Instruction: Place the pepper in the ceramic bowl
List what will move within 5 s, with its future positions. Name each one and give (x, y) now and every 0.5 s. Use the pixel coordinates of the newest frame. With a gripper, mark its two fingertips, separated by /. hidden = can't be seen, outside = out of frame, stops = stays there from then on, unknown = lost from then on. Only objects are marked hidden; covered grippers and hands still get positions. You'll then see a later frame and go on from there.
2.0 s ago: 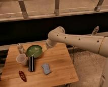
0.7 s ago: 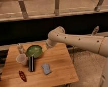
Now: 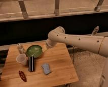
robot's right gripper: (43, 52)/(50, 47) (43, 52)/(50, 47) (43, 51)/(50, 47) (36, 53)/(43, 47) (32, 56)/(38, 49) (30, 58)/(36, 52) (26, 69)/(33, 61) (18, 77)/(26, 68) (18, 77)/(26, 68) (16, 82)/(24, 73) (19, 81)/(26, 73)

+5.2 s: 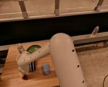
dark red pepper: (23, 76) (22, 76) (19, 73) (15, 68) (17, 57) (21, 45) (23, 38) (27, 47) (31, 53) (28, 49) (29, 46)
robot's right gripper: (20, 79)/(26, 73) (22, 77)/(23, 76) (20, 76)/(20, 76) (14, 72)/(15, 71) (16, 60)/(17, 60) (22, 45)/(23, 44) (23, 39)/(24, 39) (29, 49)/(29, 49) (31, 55)/(32, 54) (29, 51)/(29, 50) (29, 46)/(30, 45)

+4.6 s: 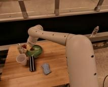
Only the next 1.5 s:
dark red pepper: (28, 48) (29, 45) stops
robot's right gripper: (28, 49)/(29, 49) (29, 46)/(30, 45) (28, 48)/(31, 44) (27, 50)/(32, 42)

